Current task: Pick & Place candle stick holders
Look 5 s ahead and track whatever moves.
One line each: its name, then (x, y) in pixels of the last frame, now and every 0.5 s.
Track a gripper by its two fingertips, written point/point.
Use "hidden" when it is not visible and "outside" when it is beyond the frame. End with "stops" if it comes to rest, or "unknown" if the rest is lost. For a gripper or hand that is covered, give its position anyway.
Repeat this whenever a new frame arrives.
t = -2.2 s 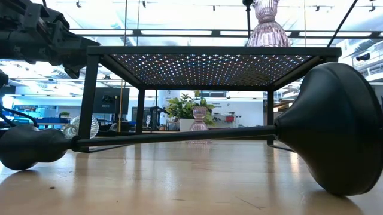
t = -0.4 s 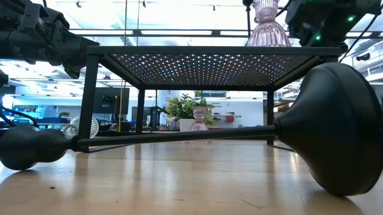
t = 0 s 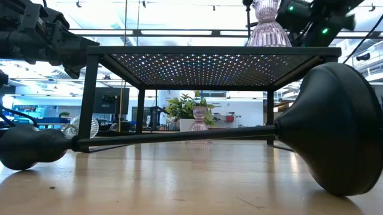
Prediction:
robot's right gripper: (277, 87)/(292, 81) (255, 97)/(266, 97) (240, 104)/(249, 105) (227, 115)/(234, 118) (224, 114)/(228, 118) (222, 118)/(226, 122) (220, 125)/(224, 129) (216, 121)/(217, 126) (203, 120)/(205, 125) (195, 116)/(198, 120) (194, 115)/(197, 119)

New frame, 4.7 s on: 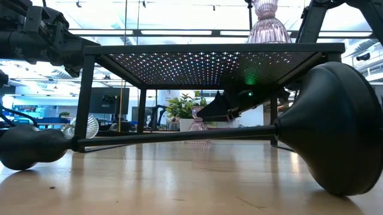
pink ribbed glass candle holder: (199, 125) (199, 125) (199, 125) (199, 125) (199, 125) (200, 125) (201, 125) (203, 125) (204, 125) (204, 125) (208, 125)
pink ribbed glass candle holder: (268, 21) (268, 21) (268, 21) (268, 22) (267, 22) (267, 23) (265, 26) (264, 28) (262, 31) stops
robot's right gripper: (194, 115)/(198, 119) (193, 115)/(196, 119) (189, 115)/(193, 119) (190, 117)/(192, 118) (191, 118)/(193, 119) (193, 118)/(195, 119) (196, 121)/(199, 122) (199, 126)/(202, 126) (201, 130)/(203, 131) (203, 133)/(205, 133) (207, 133)/(210, 132)

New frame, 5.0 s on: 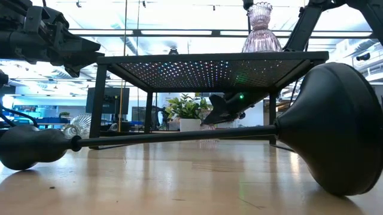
pink ribbed glass candle holder: (208, 125) (215, 123) (224, 115) (236, 93) (247, 63) (252, 38) hidden hidden hidden hidden hidden
robot's right gripper: (207, 133)/(210, 132) (214, 127)/(217, 126) (221, 119)/(224, 119) (228, 92)/(230, 93) (237, 60)/(240, 61) (248, 33)/(250, 36) outside/(253, 1) outside outside outside outside

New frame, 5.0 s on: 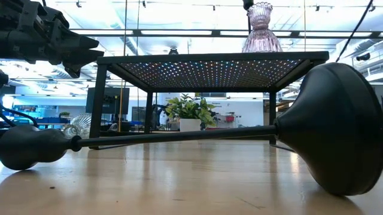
pink ribbed glass candle holder: hidden hidden (206, 5) (204, 13) (201, 23) (200, 29) (200, 30) (200, 29) (200, 28) (199, 27) (203, 28)
robot's right gripper: outside outside outside outside (193, 17)/(196, 24) (192, 21)/(195, 28) (191, 21)/(196, 30) (192, 21)/(196, 29) (190, 17)/(195, 28) (190, 16)/(194, 27) (192, 14)/(197, 25)

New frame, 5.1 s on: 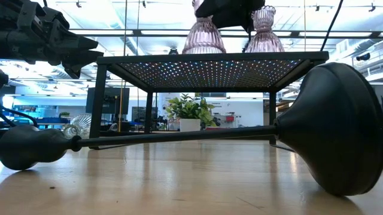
robot's left gripper: (105, 55)/(100, 46) (105, 55)/(100, 46) (105, 55)/(100, 46) (105, 55)/(100, 46) (57, 24)/(32, 3) outside outside outside outside outside outside
robot's right gripper: (194, 17)/(198, 27) (194, 9)/(200, 24) outside outside outside outside outside outside stops

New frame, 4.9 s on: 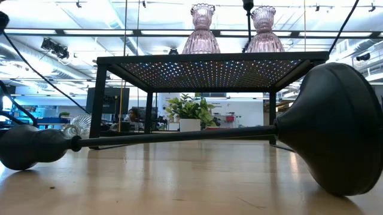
black metal candlestick: hidden hidden (74, 1) (121, 10) (157, 17) (184, 23) (206, 32) (210, 34) stops
robot's left gripper: outside outside outside outside outside (201, 7)/(201, 7) (218, 18)/(218, 18) (221, 25)/(221, 25) (224, 31)/(224, 31) (224, 32)/(224, 31) (223, 36)/(223, 32)

